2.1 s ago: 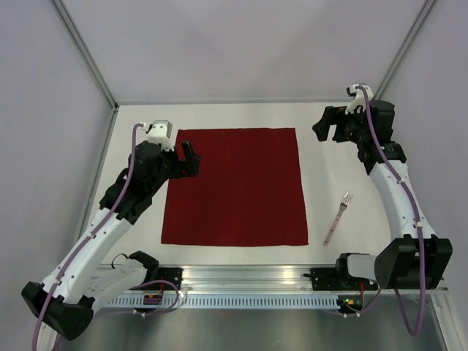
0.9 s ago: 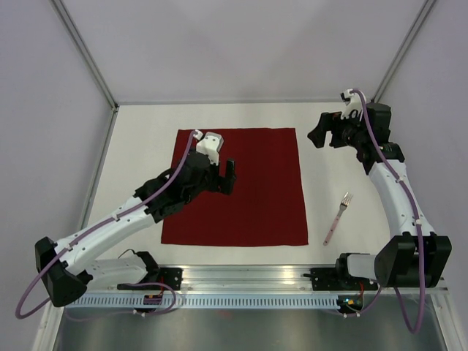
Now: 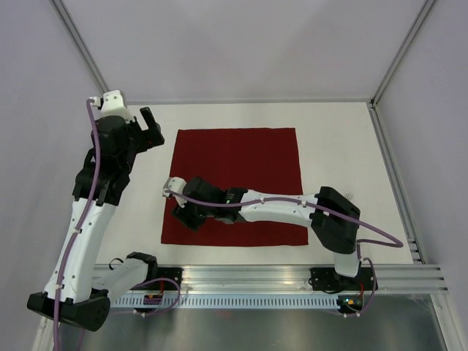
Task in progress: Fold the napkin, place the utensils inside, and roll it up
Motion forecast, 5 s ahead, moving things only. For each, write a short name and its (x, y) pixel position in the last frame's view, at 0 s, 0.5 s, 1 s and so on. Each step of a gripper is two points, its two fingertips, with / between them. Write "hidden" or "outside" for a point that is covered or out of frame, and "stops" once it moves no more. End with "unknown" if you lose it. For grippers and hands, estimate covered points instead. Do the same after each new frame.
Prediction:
dark red napkin: (235, 187) (235, 187) (235, 187) (235, 187) (236, 186) (241, 182) (248, 177) (253, 173) (257, 170) (260, 168) (261, 166)
robot's right gripper: (183, 223)/(190, 210) (163, 245)/(167, 237) (160, 244)/(164, 236) (164, 239)/(164, 239) (164, 234)/(164, 234) (182, 190)/(182, 190) (230, 158)/(230, 158) (255, 143)/(255, 143) (272, 136)/(272, 136) (280, 127)/(280, 127) (287, 126)/(287, 126)

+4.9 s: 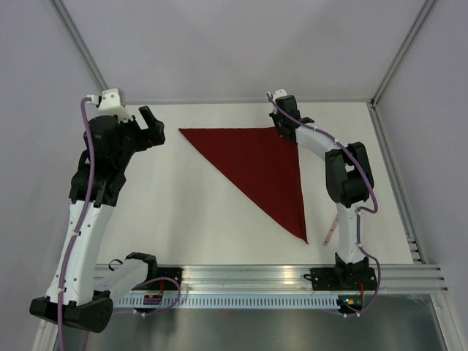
robot's left gripper: (134, 129)/(161, 123) (135, 129)/(162, 123) (135, 129)/(162, 124) (135, 130)/(163, 124) (138, 133)/(164, 128) (154, 147)/(177, 141) (184, 152)/(206, 150) (231, 170)/(253, 174) (229, 161)/(251, 165) (228, 154)/(251, 157) (228, 153)/(251, 157)
robot's right gripper: (285, 126)/(285, 126) (290, 125)/(290, 125) (294, 126)/(294, 126) (295, 126)/(295, 126) (294, 127)/(308, 123) (314, 131)/(328, 129) (343, 164)/(359, 165) (349, 170)/(363, 172) (332, 199)/(344, 197) (335, 207)/(350, 204) (333, 215)/(348, 212)

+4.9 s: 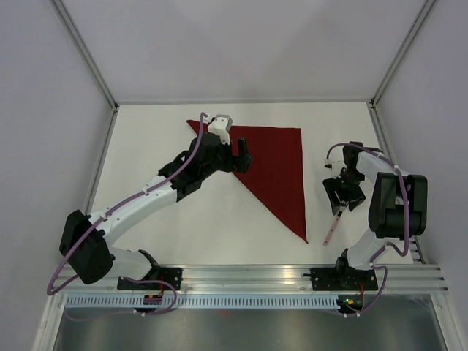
pink-handled fork: (339, 217) (339, 217) (339, 217) (335, 218) (331, 213) (330, 193) (330, 189) (332, 190) (309, 162) (272, 153) (243, 165)
robot's left gripper: (228, 153)/(251, 157) (229, 152)/(252, 156) (229, 152)/(252, 155) (229, 151)/(252, 155) (229, 150)/(252, 153) (229, 147)/(252, 150) (229, 148)/(252, 151) (230, 148)/(252, 152) (216, 126)/(240, 128) (181, 117)/(207, 115) (170, 121)/(196, 118)
robot's right gripper: (334, 213)/(349, 210) (332, 218)/(345, 215) (332, 218)/(343, 216) (331, 217)/(338, 216) (328, 211)/(332, 211) (326, 182)/(330, 182) (328, 186)/(336, 185) (332, 190)/(332, 190) (328, 161)/(328, 161) (262, 154)/(262, 154) (243, 166)/(243, 166)

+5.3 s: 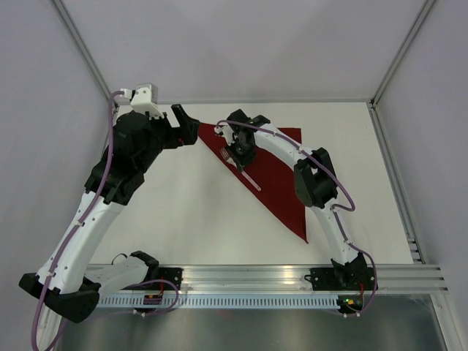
robot's left gripper: (171, 124)/(197, 121) (172, 127)/(198, 124) (172, 129)/(199, 126) (172, 129)/(198, 126) (173, 129)/(199, 127) (184, 130)/(208, 130) (241, 176)/(262, 190) (273, 218)/(284, 241) (288, 225)/(296, 247) (299, 232)/(304, 249) (302, 233)/(306, 250)
robot's right gripper: (241, 170)/(241, 170) (242, 173)/(242, 173) (241, 172)/(241, 172) (240, 172)/(242, 171) (237, 173)/(243, 168) (251, 141)/(261, 136) (317, 135)/(328, 135) (320, 135)/(331, 136) stops

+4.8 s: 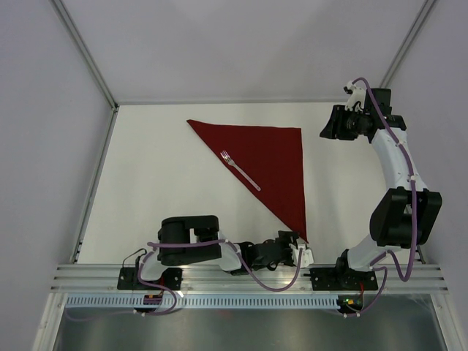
dark red napkin: (265, 165) (265, 165) (265, 165) (265, 165) (265, 165) (265, 165) (264, 164) (262, 161) (258, 156) (255, 152) (254, 152)
robot's left gripper: (302, 233)/(306, 250) (304, 231)/(308, 248) (302, 229)/(307, 246) (304, 231)/(308, 245) (307, 234)/(309, 243) (308, 236)/(309, 238) (309, 236)/(309, 236) (292, 194)/(292, 194) (254, 161)/(254, 161) (238, 144)/(238, 144) (234, 146)/(234, 146)

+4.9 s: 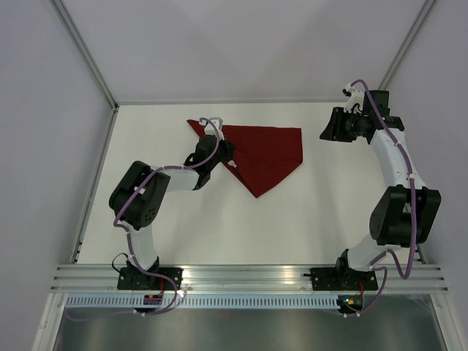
robot's left gripper: (234, 146)/(234, 146) (228, 146)/(233, 145) (216, 140)/(225, 137) (183, 116)/(195, 107) (185, 121)/(196, 112) (186, 127)/(195, 118) (188, 126)/(193, 120) (191, 124)/(192, 122) (199, 123)/(199, 123) (207, 110)/(207, 110) (235, 131)/(235, 131)

